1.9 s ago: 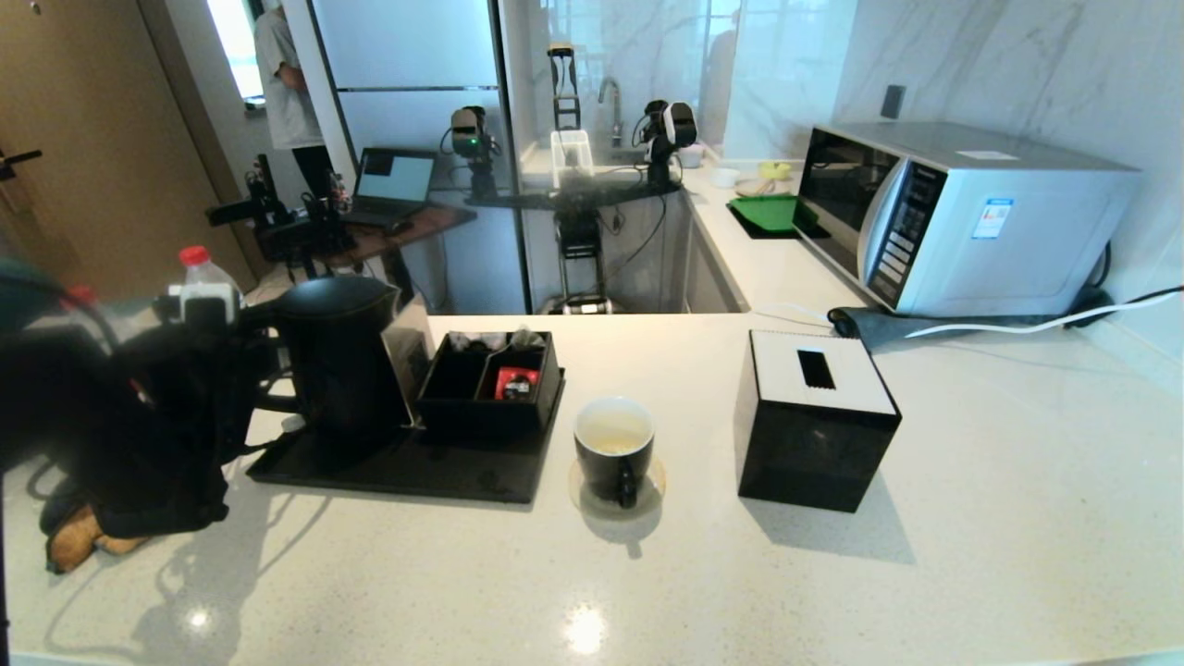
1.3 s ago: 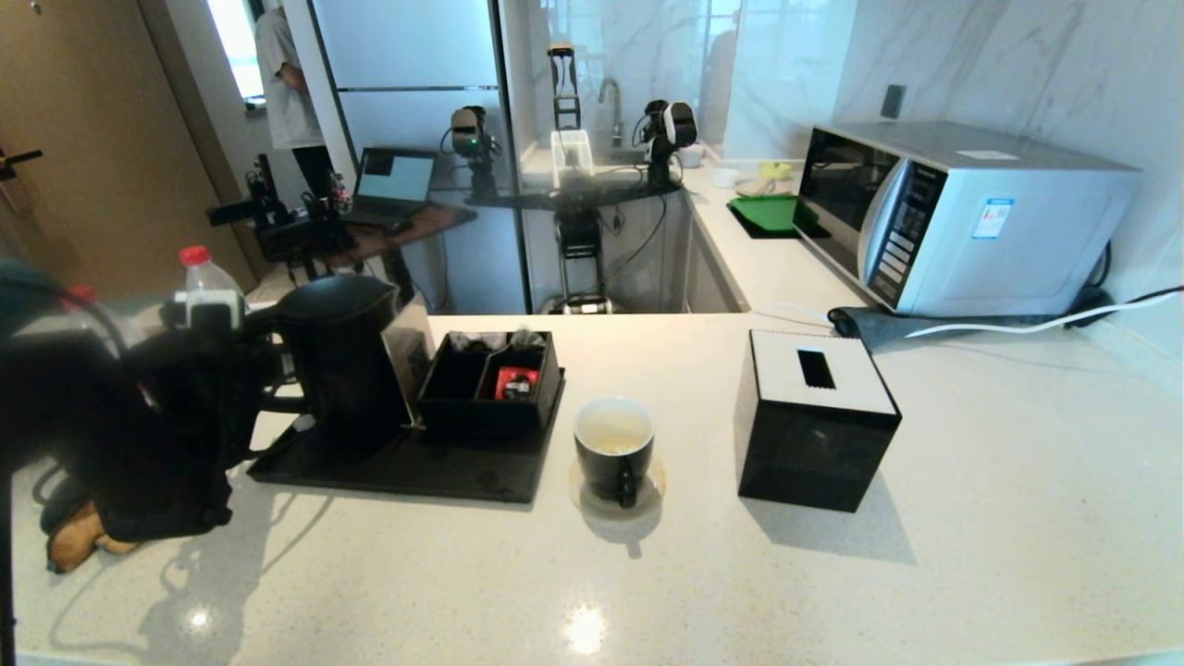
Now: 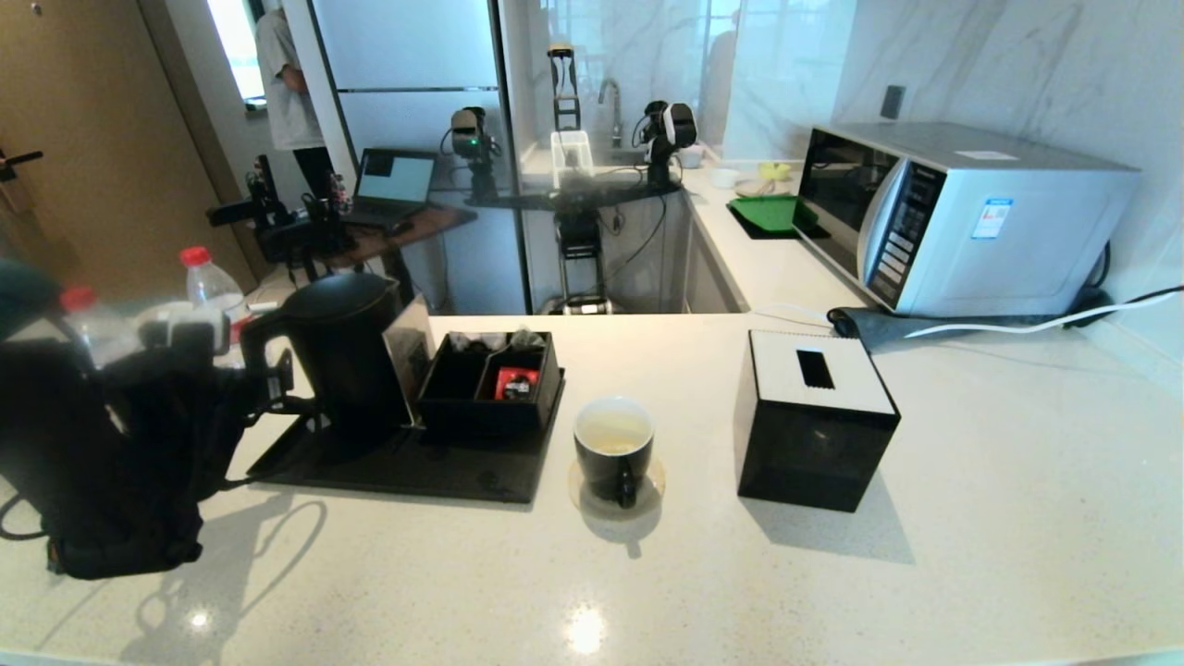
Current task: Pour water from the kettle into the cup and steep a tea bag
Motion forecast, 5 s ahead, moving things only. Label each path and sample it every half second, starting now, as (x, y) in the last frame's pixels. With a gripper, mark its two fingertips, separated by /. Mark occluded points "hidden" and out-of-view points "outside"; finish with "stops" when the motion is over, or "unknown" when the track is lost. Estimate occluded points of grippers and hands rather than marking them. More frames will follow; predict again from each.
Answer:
robot's left gripper: (200, 360)/(288, 352) (187, 385)/(284, 375) (158, 395)/(268, 384) (170, 400)/(226, 395) (199, 375)/(202, 375) (243, 353)/(246, 354) (278, 325)/(281, 325) (341, 264)/(344, 264) (430, 264)/(433, 264) (449, 296)/(494, 306) (471, 310)/(532, 325)

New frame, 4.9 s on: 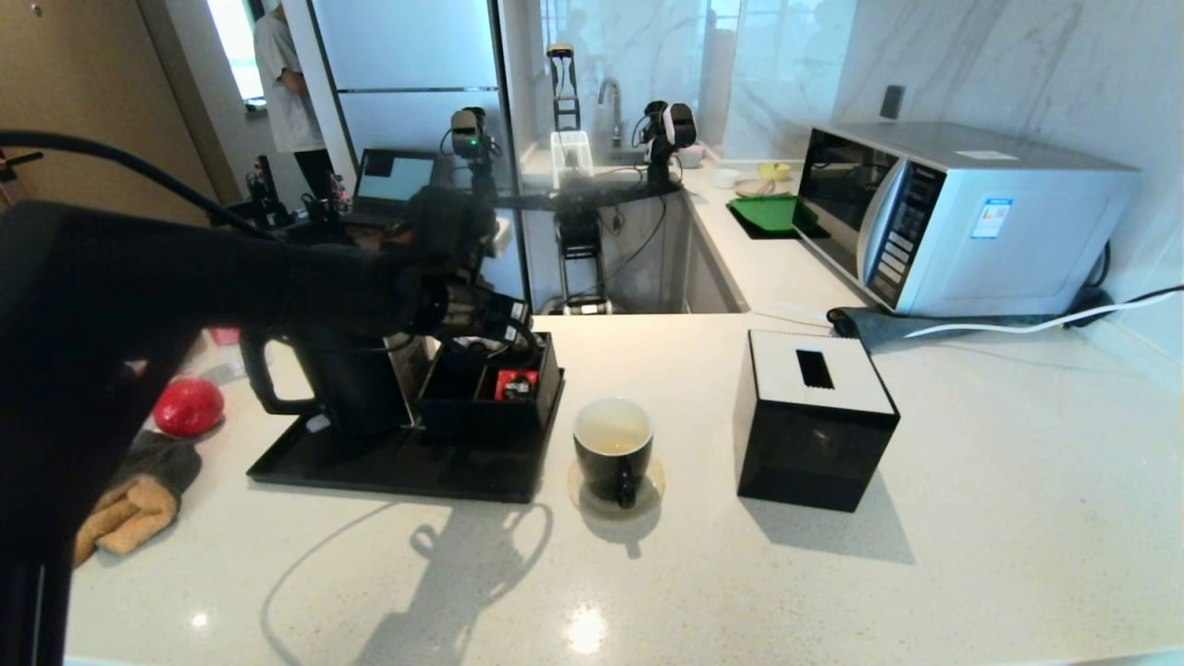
black kettle: (337, 359) (337, 359) (337, 359) (337, 359) (337, 359) (330, 359) (313, 363) stops
robot's left gripper: (469, 308)/(529, 322) (485, 307)/(550, 324) (497, 313)/(562, 329) (496, 316)/(561, 330) (494, 317)/(559, 331) (513, 321)/(542, 326) (525, 325)/(527, 325) (531, 329)/(533, 330) (533, 324)/(535, 324) (522, 314)/(524, 314) (486, 313)/(528, 321)

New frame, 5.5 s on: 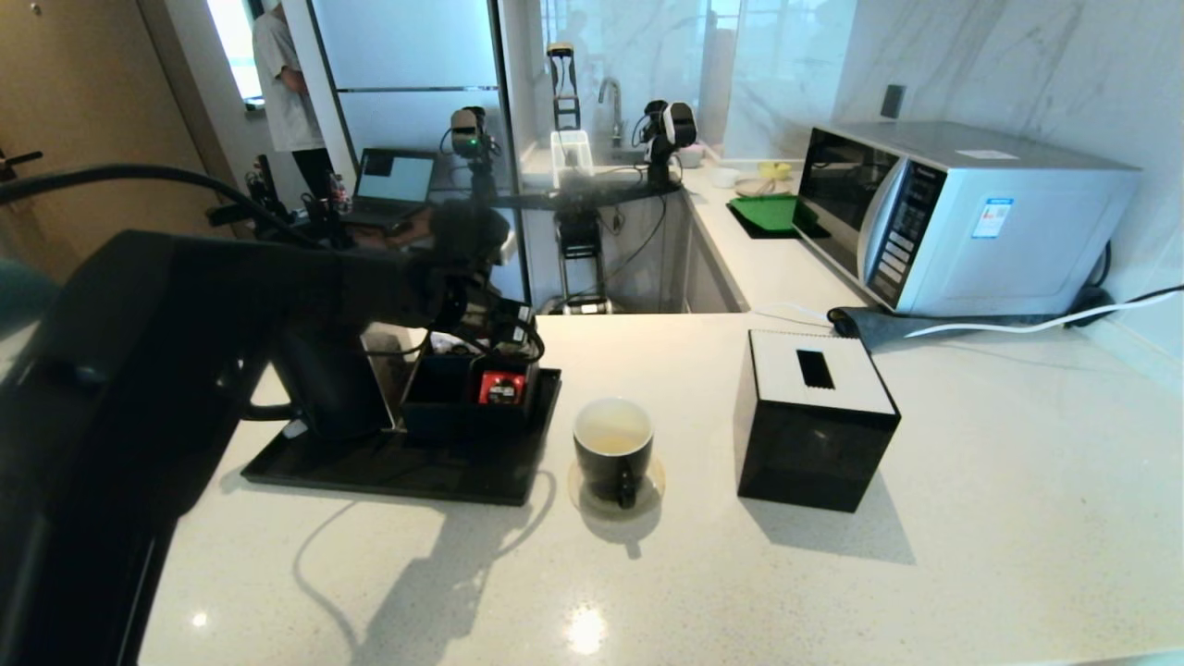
robot's left gripper: (472, 317)/(530, 327) (467, 324)/(531, 335) (470, 326)/(535, 337) (477, 328)/(528, 336) (503, 334)/(505, 334) (503, 331)/(505, 331) (500, 315)/(502, 316) (493, 301)/(494, 301) (478, 283)/(480, 283) (460, 256)/(462, 256) (463, 213)/(465, 213)

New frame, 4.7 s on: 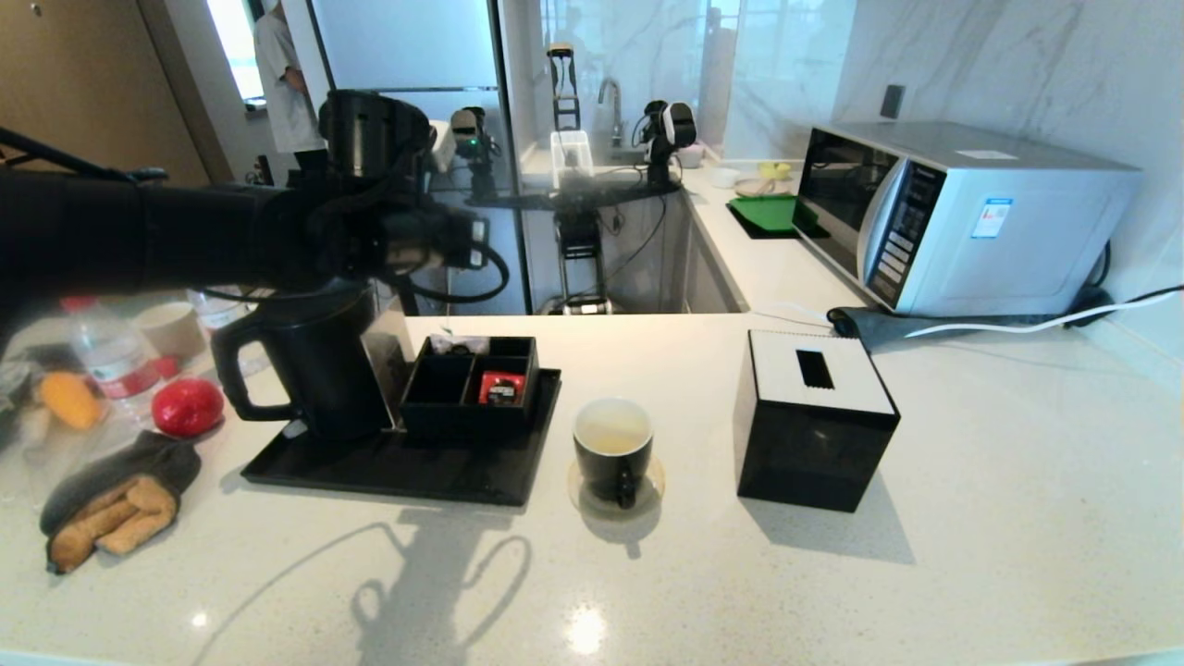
robot's left gripper: (460, 236)/(462, 236) (471, 203)/(473, 203) (488, 180)/(490, 180) (490, 184)/(493, 184) (478, 191)/(481, 192) (476, 194)/(479, 195) (496, 199)/(499, 199) (514, 203)/(516, 204) (524, 205)/(526, 205) stops
robot's right gripper: outside outside outside outside outside outside (1099, 427)/(1100, 425) (835, 370)/(836, 368) (672, 351)/(673, 349) (606, 364)/(628, 338) (534, 356)/(581, 311)

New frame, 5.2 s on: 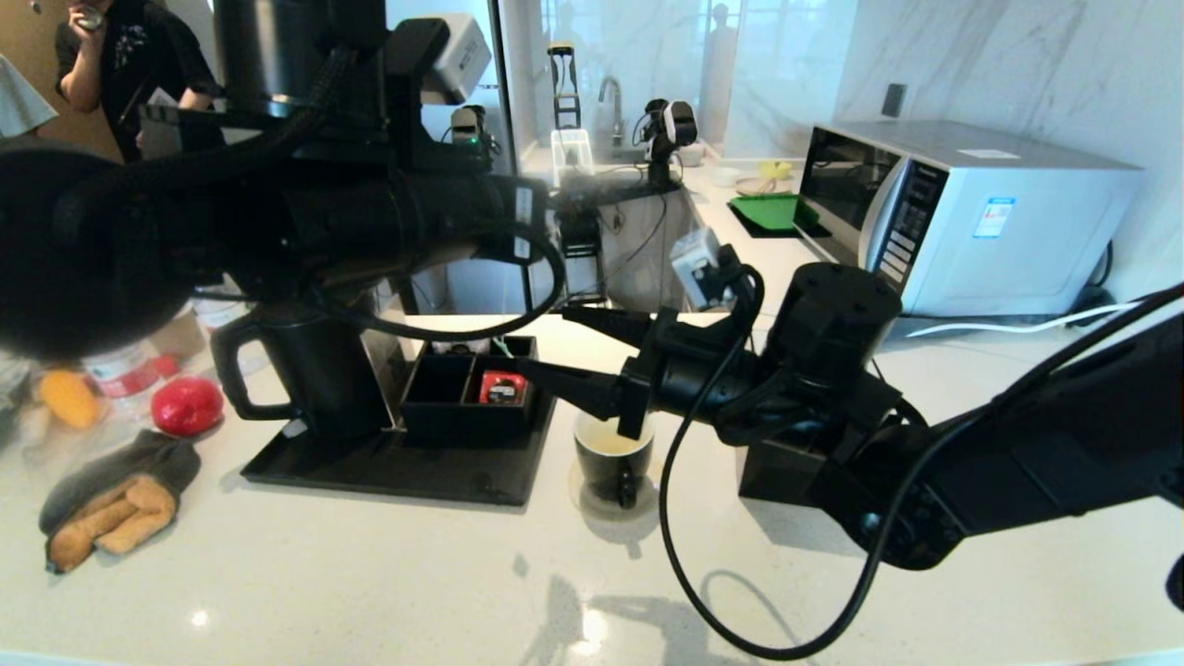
robot's left gripper: (530, 205)/(533, 205) (542, 202)/(545, 202) (553, 196)/(556, 196) (561, 198)/(564, 198) (564, 202)/(567, 202) (559, 231)/(562, 232) (552, 240)/(555, 240) (546, 254)/(549, 254) (546, 253)/(548, 253) (549, 258)/(552, 258) (521, 257)/(584, 264)
robot's right gripper: (515, 359)/(567, 311) (492, 350)/(552, 304) (480, 360)/(542, 313) (493, 354)/(531, 324) (512, 338)/(514, 337) (515, 336)/(517, 335) (534, 325)/(535, 324) (553, 295)/(554, 294) (556, 269)/(558, 268) stops

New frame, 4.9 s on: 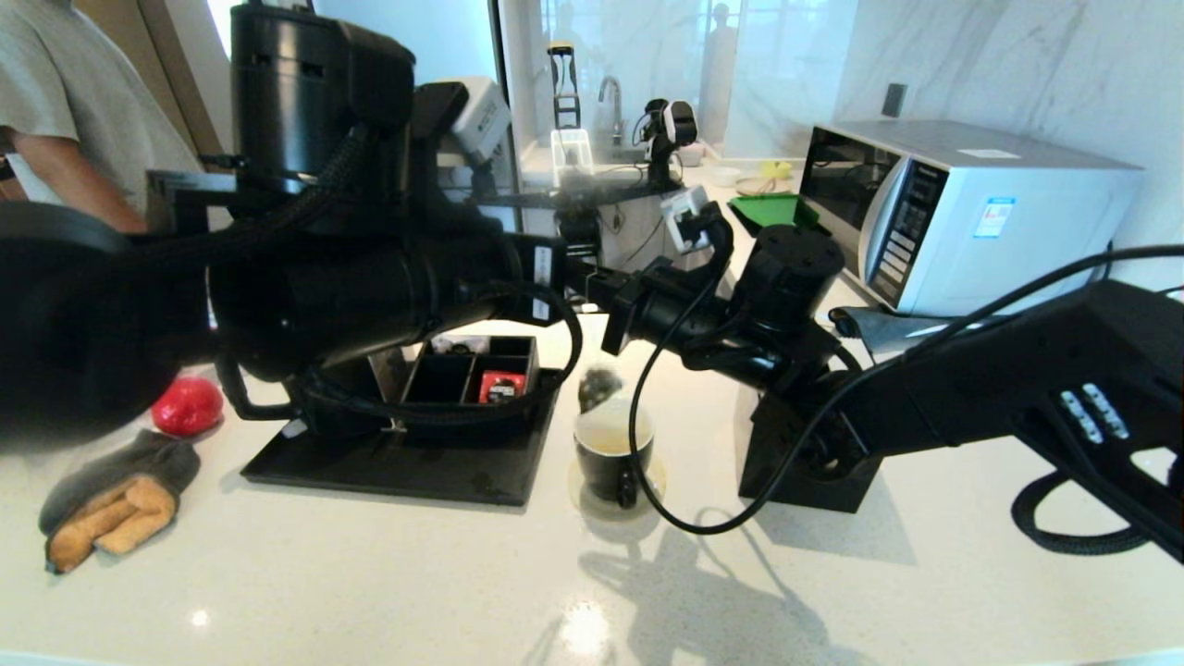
pyramid tea bag with string: (598, 388) (568, 435) (622, 377) (607, 394) (592, 411) (593, 415) (604, 410) (614, 405) (639, 374) (646, 374) (632, 387)
robot's left gripper: (528, 257)/(576, 262) (504, 288)/(590, 300) (485, 318)/(581, 333) (482, 341)/(552, 354) (460, 343)/(462, 343) (375, 382)/(378, 382) (288, 427)/(291, 427) (228, 508)/(231, 507) (185, 534)/(188, 533) (122, 571)/(126, 570) (36, 662)/(39, 662)
robot's right gripper: (559, 262)/(560, 261) (571, 258)/(572, 258) (575, 254)/(576, 253) (575, 250)/(577, 250) (576, 245)/(578, 244) (583, 241)/(585, 240) (602, 236)/(604, 235) (617, 230)/(619, 230) (619, 230)/(620, 229) (625, 217)/(627, 217) (625, 210)/(627, 210)

